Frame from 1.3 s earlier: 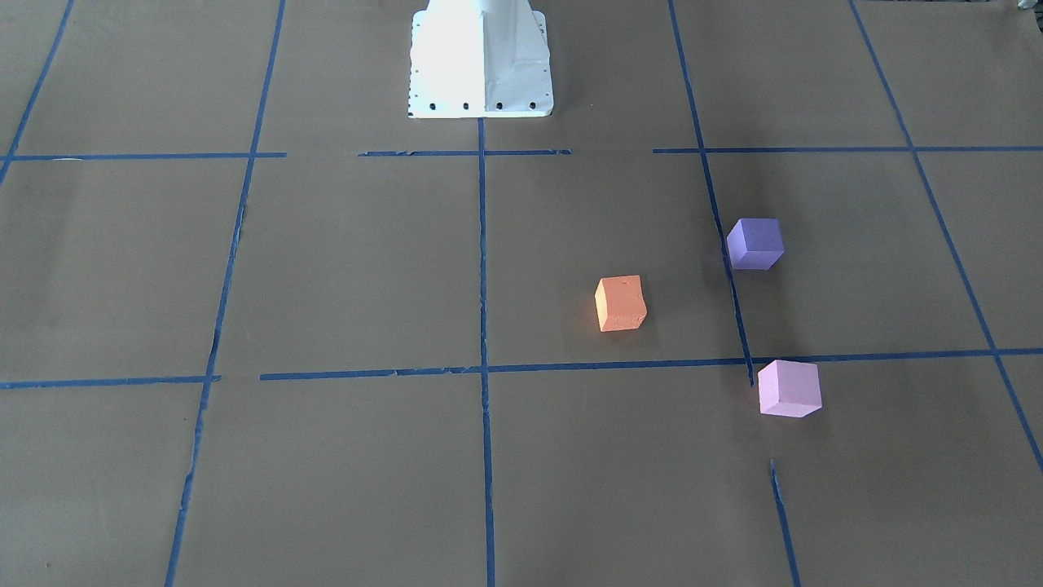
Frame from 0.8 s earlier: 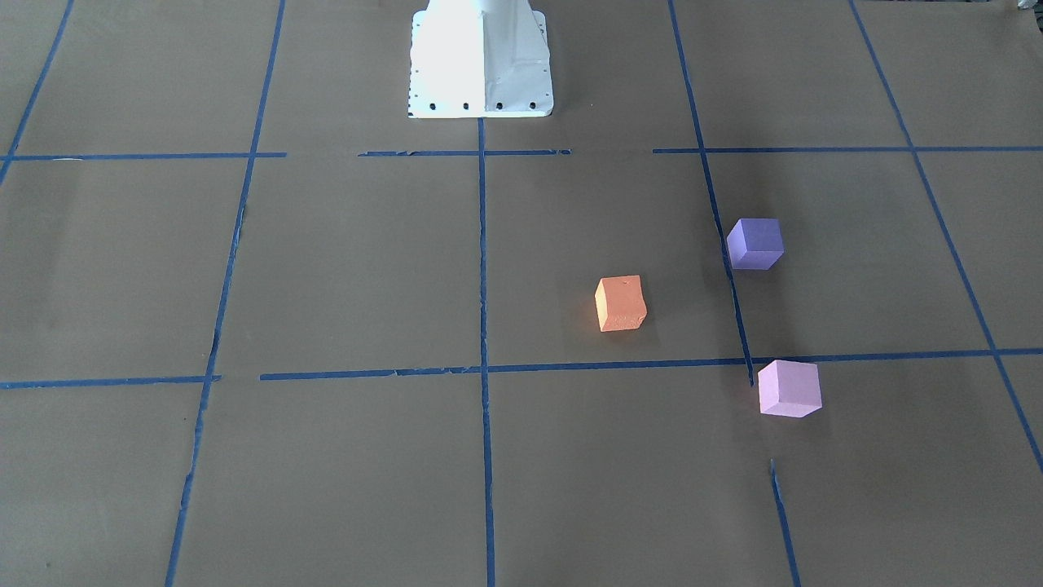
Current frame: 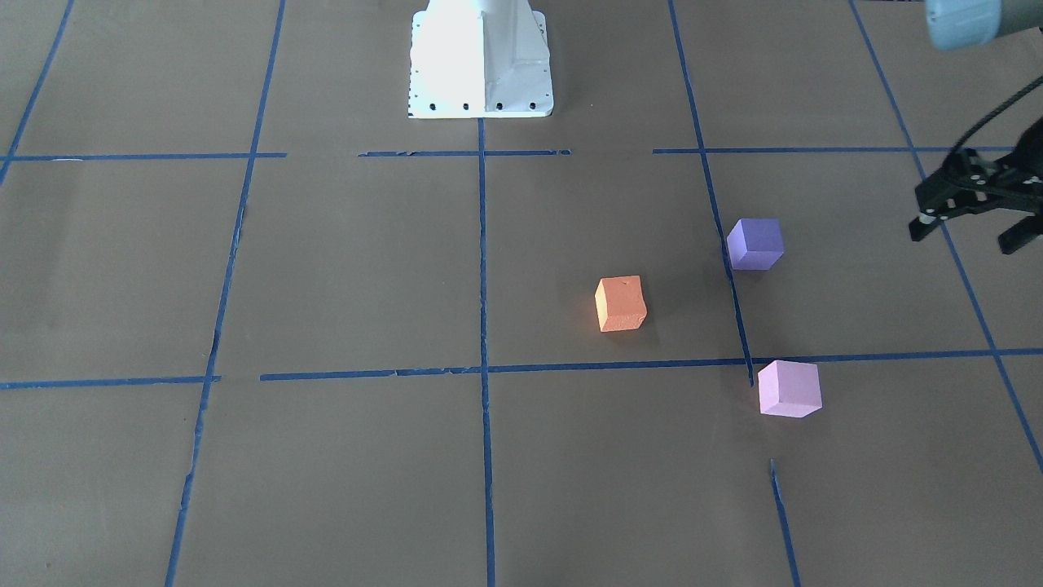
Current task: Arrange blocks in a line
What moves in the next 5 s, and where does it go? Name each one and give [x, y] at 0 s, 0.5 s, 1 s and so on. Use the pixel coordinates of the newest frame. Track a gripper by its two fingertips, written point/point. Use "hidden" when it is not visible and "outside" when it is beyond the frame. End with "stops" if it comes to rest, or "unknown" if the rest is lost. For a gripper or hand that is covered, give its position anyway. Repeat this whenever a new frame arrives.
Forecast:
orange block: [621, 303] [621, 303] [621, 303] [621, 303] [621, 303] [621, 303] [621, 300] [622, 294] [622, 289] [653, 289] [700, 291]
robot's left gripper: [998, 248]/[914, 234] [782, 239]/[709, 233] [700, 266]/[634, 266] [662, 282]/[602, 286] [654, 295]/[596, 300] [642, 293]/[586, 299] [637, 300]/[583, 306] [640, 308]/[589, 313] [633, 305]/[599, 308] [656, 280]/[618, 282] [746, 301]/[710, 300]

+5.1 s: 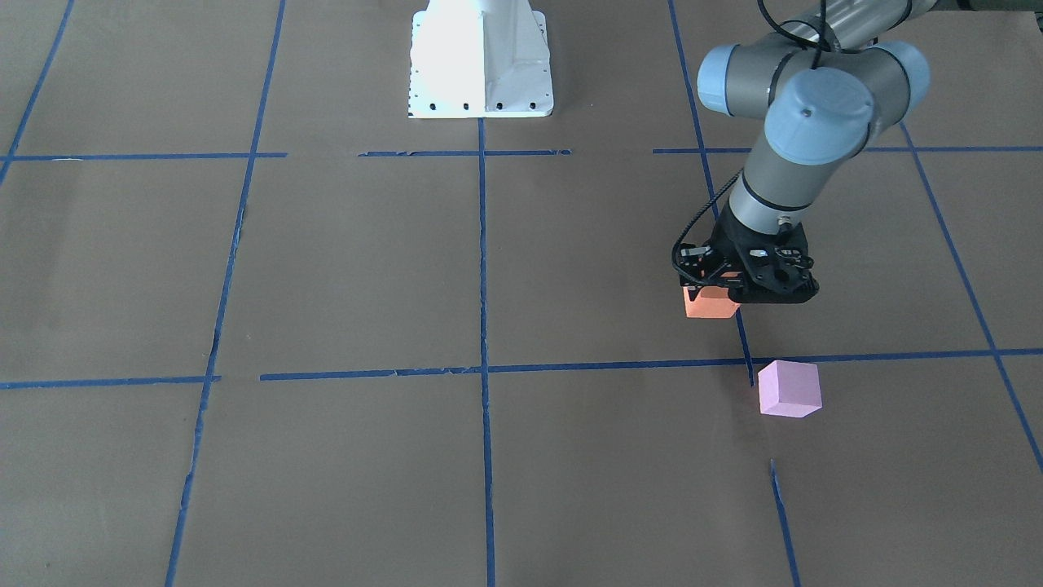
orange block: [711, 292] [732, 298] [754, 304] [771, 308] stops
robot's left gripper: [758, 303]/[723, 302] [774, 309]/[742, 310] [779, 312]/[748, 314] [781, 319]/[750, 320] [785, 320]/[753, 321] [791, 321]/[758, 322] [810, 319]/[753, 319] [832, 326]/[773, 325] [896, 326]/[829, 319] outside/[987, 299] outside

